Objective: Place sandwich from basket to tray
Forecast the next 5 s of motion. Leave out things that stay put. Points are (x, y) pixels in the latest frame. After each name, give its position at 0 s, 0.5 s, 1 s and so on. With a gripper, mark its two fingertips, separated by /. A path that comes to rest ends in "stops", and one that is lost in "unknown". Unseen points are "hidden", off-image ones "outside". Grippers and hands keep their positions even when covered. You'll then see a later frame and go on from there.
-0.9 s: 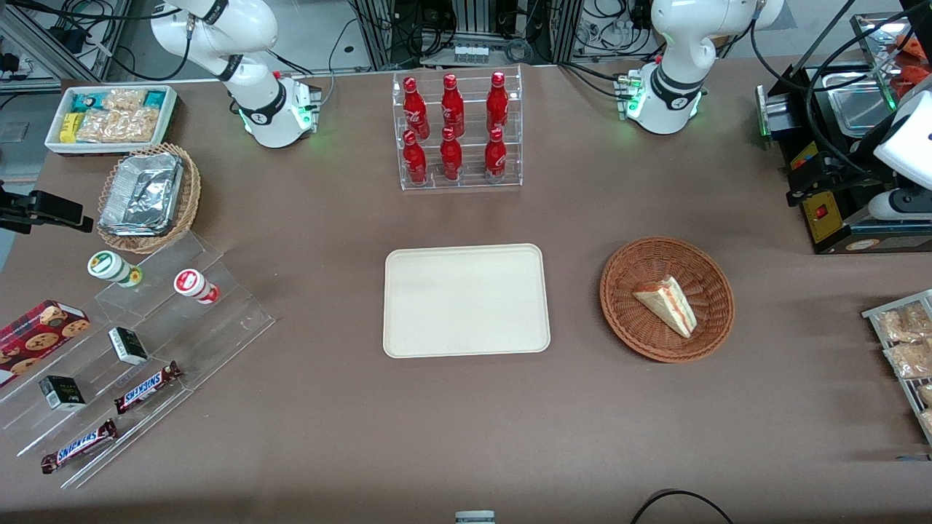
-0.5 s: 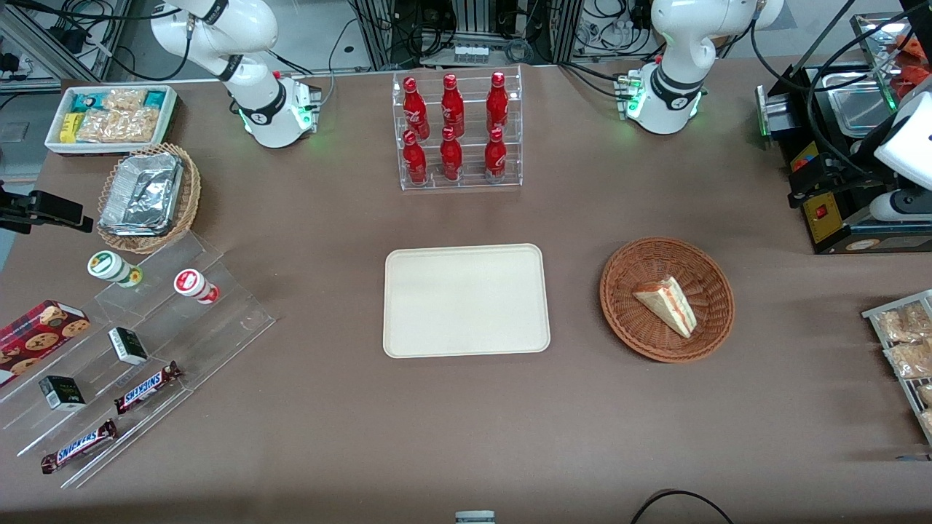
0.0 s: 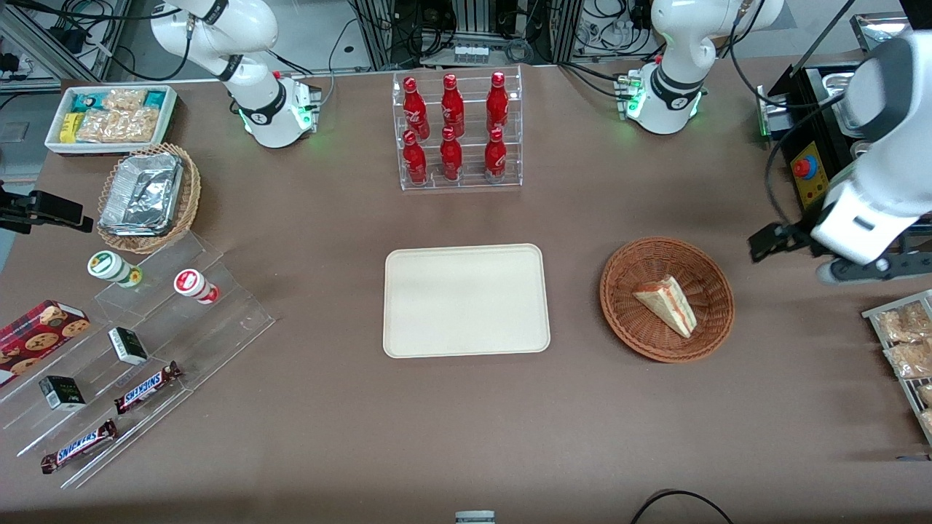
triangular sandwich: (667, 304) (667, 304) (667, 304) (667, 304) (667, 304) (667, 304) (670, 304) (658, 305) (626, 306) (576, 304) (523, 302)
gripper: (756, 257)/(810, 251) (705, 282)/(746, 263) (686, 288)/(715, 261) (670, 297)/(696, 269) (663, 304)/(688, 277) (653, 304)/(678, 277) (651, 302)/(670, 283) (679, 293)/(688, 285) (624, 285)/(631, 281) (530, 283)/(538, 281) (475, 277)/(482, 276)

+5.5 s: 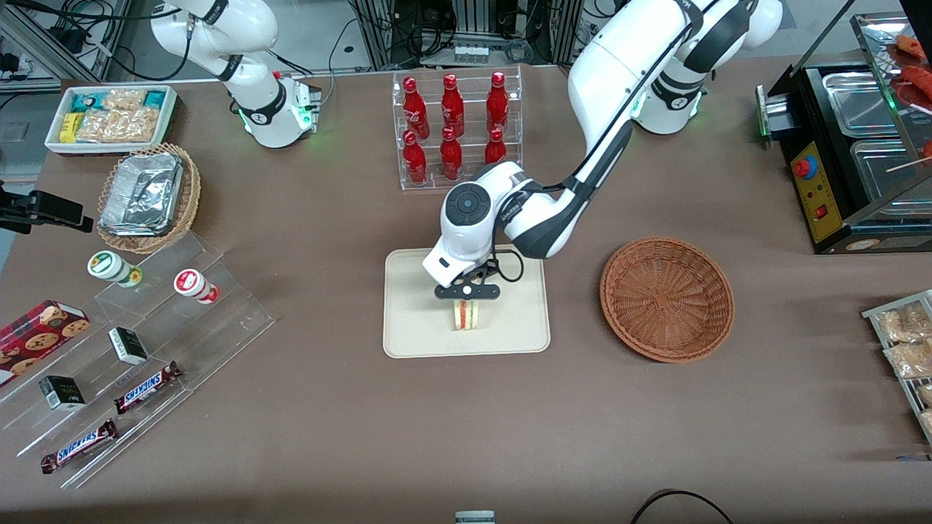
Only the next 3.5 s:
gripper: (464, 281)/(471, 281) (459, 282)/(476, 283) (443, 285)/(483, 284) (509, 300)/(556, 288) (631, 296)/(684, 282) (723, 251)/(782, 245) (769, 217)/(830, 216) (778, 224)/(838, 222)

